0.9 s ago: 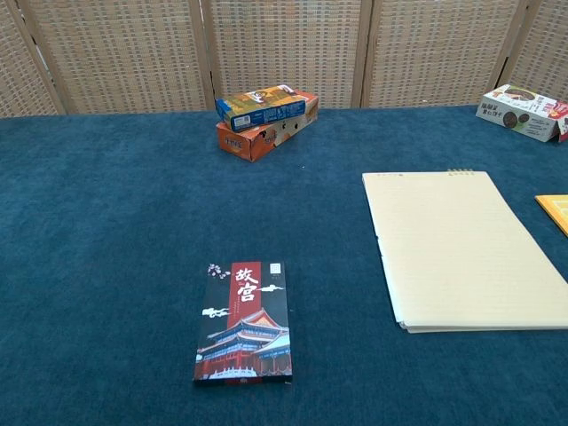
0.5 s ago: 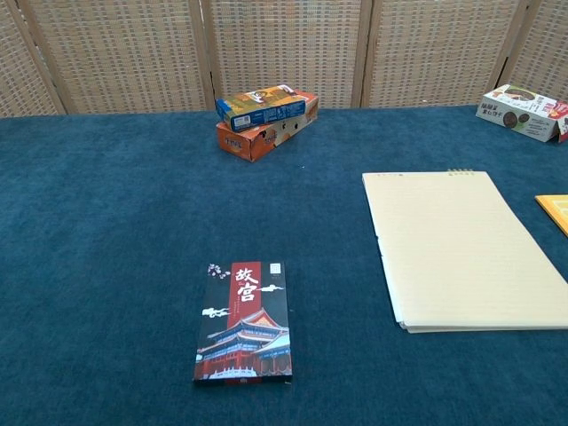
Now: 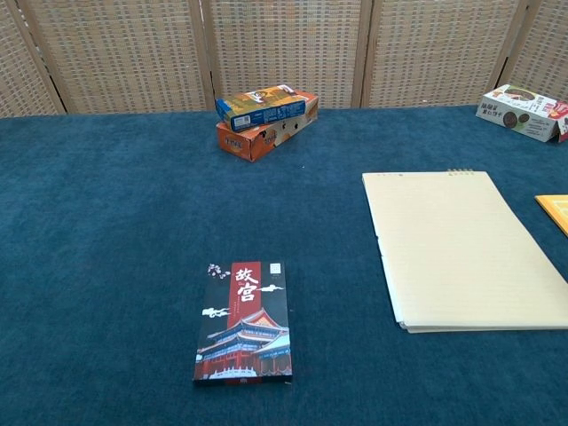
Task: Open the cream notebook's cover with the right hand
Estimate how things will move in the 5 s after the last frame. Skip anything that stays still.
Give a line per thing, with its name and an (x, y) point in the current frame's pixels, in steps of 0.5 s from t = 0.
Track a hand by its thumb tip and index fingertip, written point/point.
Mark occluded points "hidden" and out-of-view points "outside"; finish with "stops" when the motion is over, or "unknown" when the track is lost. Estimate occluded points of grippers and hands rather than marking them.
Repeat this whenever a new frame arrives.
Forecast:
cream spiral notebook: (462, 252) (462, 252) (462, 252) (462, 252) (462, 252) (461, 250) (457, 245) (451, 238) (439, 224) (435, 221) (435, 222)
right robot hand: outside (566, 291)/(527, 217) (565, 311)/(498, 234) (549, 322)/(479, 247) (538, 331)/(467, 257) (528, 328)/(461, 255) (517, 314)/(454, 243) (506, 306)/(445, 240) (488, 272)/(436, 225) (480, 246)/(433, 210) (476, 230)/(437, 211)

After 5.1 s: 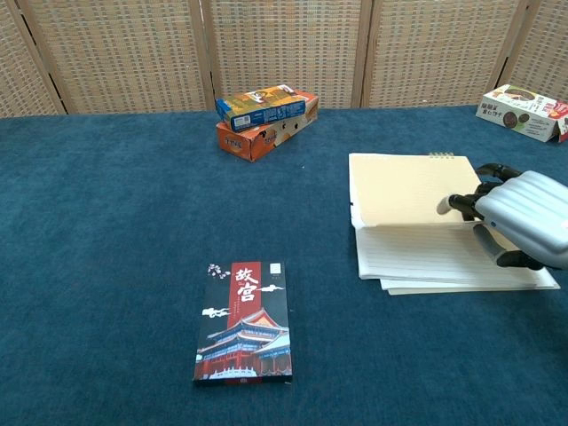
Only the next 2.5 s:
cream spiral notebook: (435, 222) (442, 229) (438, 277) (435, 328) (432, 293) (425, 264)
right robot hand: (475, 227)/(438, 211) (472, 216)/(454, 204) (488, 242)/(465, 228) (527, 295)/(509, 297) (479, 160)/(470, 147) (441, 75)/(437, 57)

